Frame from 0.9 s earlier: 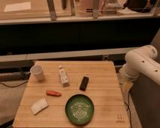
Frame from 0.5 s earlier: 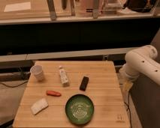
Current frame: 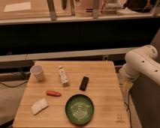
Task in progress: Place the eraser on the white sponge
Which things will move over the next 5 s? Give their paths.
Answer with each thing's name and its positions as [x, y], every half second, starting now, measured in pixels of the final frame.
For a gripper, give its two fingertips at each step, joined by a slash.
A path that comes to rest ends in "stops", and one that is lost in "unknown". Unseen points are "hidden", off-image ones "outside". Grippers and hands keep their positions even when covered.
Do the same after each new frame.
robot's right gripper: [123, 92]/[118, 74] [123, 92]/[118, 74] [123, 92]/[118, 74] [116, 89]/[111, 71] [114, 87]/[107, 70] [111, 85]/[103, 69] [108, 84]/[99, 69] [106, 83]/[96, 69] [104, 83]/[93, 70] [102, 83]/[90, 71] [100, 83]/[88, 72]

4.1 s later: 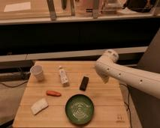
robot's right gripper: [103, 83]/[92, 70] [101, 83]/[89, 71] [99, 83]/[87, 72] [98, 83]/[85, 73] [97, 82]/[84, 73] [96, 82]/[83, 74] [95, 83]/[82, 74] [95, 83]/[82, 75] [94, 83]/[81, 76] [94, 83]/[80, 77] [92, 83]/[81, 78]

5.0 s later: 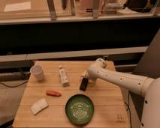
black eraser: [84, 84] [81, 85] [79, 87] [76, 89] [73, 90] [70, 92] [67, 93] [65, 95] [62, 97] [59, 98] [56, 100]
orange carrot: [54, 93] [53, 93] [53, 93] [53, 93] [53, 93] [53, 93] [52, 93] [52, 93] [52, 93] [50, 94] [48, 94]
robot's right gripper: [92, 83]/[81, 78] [87, 82]/[84, 81] [83, 82]/[82, 82] [80, 84]/[78, 83] [77, 85]/[76, 84] [74, 86]/[72, 86] [69, 88]/[67, 88] [66, 89]/[65, 89] [62, 91]/[60, 91] [58, 93]/[57, 93] [56, 94]/[54, 94]

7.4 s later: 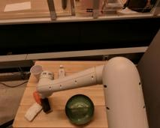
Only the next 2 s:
black eraser: [46, 105] [45, 104] [43, 103] [39, 103] [38, 103]
robot's right gripper: [45, 99]/[43, 99] [45, 98]/[43, 98] [43, 97]/[41, 98] [39, 97]/[37, 98] [39, 98]/[37, 98]

